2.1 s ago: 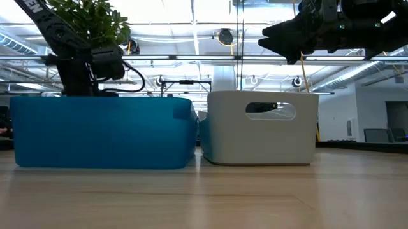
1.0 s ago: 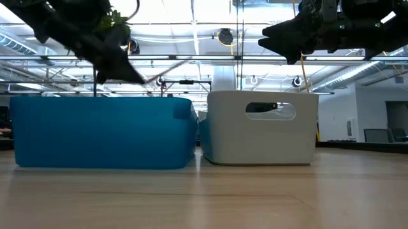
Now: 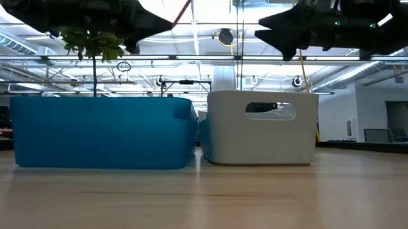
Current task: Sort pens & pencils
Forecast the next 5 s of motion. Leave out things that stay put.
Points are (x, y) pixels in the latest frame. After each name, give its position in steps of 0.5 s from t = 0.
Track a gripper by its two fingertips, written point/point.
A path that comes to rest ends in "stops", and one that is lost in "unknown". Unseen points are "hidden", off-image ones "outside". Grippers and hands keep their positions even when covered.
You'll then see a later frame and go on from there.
red pencil: (189, 1) (212, 6) (220, 8) (221, 11) (222, 18) (234, 24) (251, 41) (254, 63) (254, 87) hidden hidden
robot's left gripper: (171, 26)/(171, 26) (194, 35)/(194, 35) (199, 33)/(199, 33) (198, 39)/(198, 39) (198, 44)/(198, 44) (179, 46)/(179, 40) (145, 24)/(144, 13) (145, 21)/(144, 9) (145, 22)/(144, 11) (145, 22)/(144, 10) (137, 14)/(137, 5)
robot's right gripper: (261, 26)/(259, 36) (226, 24)/(226, 34) (227, 10)/(227, 22) (229, 5)/(228, 17) (229, 9)/(229, 11) (234, 12)/(234, 13) (253, 19)/(252, 20) (242, 54)/(242, 55) (241, 76)/(241, 78) (243, 69)/(241, 82) (262, 9)/(260, 17)

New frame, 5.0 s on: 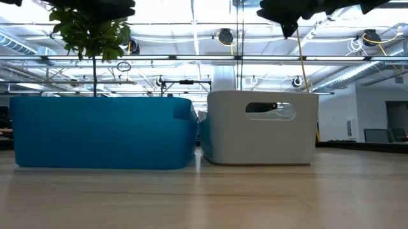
robot's left gripper: (137, 14)/(137, 5) (125, 49)/(125, 49) (121, 73)/(121, 73) (112, 77)/(112, 77) (109, 79)/(109, 79) (105, 80)/(105, 80) stops
robot's right gripper: (262, 9)/(260, 17) (267, 27)/(267, 27) (294, 42)/(294, 42) (307, 41)/(307, 41) (318, 64)/(318, 64) (319, 73)/(319, 73) stops

